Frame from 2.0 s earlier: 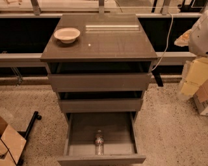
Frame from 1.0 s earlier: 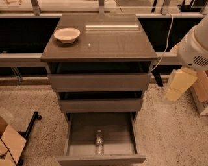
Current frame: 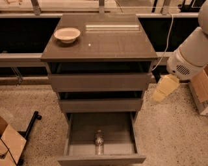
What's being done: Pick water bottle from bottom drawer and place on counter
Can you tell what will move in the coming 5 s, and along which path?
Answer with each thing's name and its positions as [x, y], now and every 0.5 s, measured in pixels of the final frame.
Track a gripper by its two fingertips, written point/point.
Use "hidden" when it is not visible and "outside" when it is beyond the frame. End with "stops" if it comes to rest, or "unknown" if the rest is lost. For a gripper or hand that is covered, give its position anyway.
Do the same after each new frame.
robot gripper with yellow fingers: [153, 103]/[169, 64] [136, 105]/[155, 71] [124, 107]/[145, 79] [116, 108]/[139, 84] [114, 109]/[138, 87] [107, 110]/[134, 95] [103, 111]/[132, 101] [103, 112]/[131, 104] [99, 113]/[127, 109] [95, 117]/[123, 115] [93, 121]/[120, 122]

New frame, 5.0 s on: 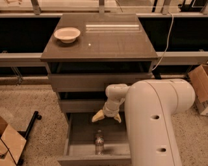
robot gripper with yellow fingers: [93, 121]/[120, 122] [94, 121]/[121, 123] [93, 122]/[119, 126] [93, 124]/[118, 130] [94, 125]/[118, 133] [92, 127]/[116, 135] [90, 130]/[113, 138] [90, 134]/[112, 143] [90, 136]/[112, 145] [90, 138]/[112, 147] [89, 140]/[112, 151]

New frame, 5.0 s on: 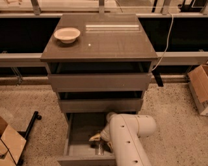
clear plastic water bottle: [99, 143] [100, 143] [100, 143] [102, 142] [106, 141] [112, 140] [119, 137] [123, 133] [126, 127] [130, 113] [132, 107]
robot gripper with yellow fingers: [89, 140]/[112, 151] [92, 145]/[108, 153] [94, 146]/[106, 152] [97, 145]/[105, 150] [100, 143]/[109, 148] [106, 141]/[116, 146] [113, 140]/[124, 145] [117, 137]/[128, 142] [119, 132]/[131, 137] [122, 119]/[136, 122] [124, 113]/[139, 116]

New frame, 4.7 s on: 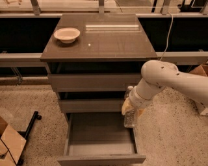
clear plastic water bottle: [131, 108] [132, 107] [133, 99] [129, 77] [127, 71] [127, 65] [126, 49] [124, 41] [124, 38] [123, 36] [119, 36]
robot gripper with yellow fingers: [123, 114]/[138, 116] [125, 113]/[140, 115] [125, 107]/[140, 109] [122, 87]/[138, 86] [120, 81]/[136, 79] [119, 75]/[136, 74] [118, 60]/[135, 59] [118, 51]/[133, 51] [117, 48]/[133, 47] [116, 45]/[132, 45] [112, 44]/[127, 45]

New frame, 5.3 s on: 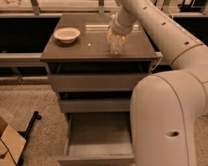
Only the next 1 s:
clear plastic water bottle: [116, 36] [114, 37] [112, 38]
robot gripper with yellow fingers: [109, 43]/[123, 45] [105, 43]/[122, 45] [100, 44]/[121, 46]

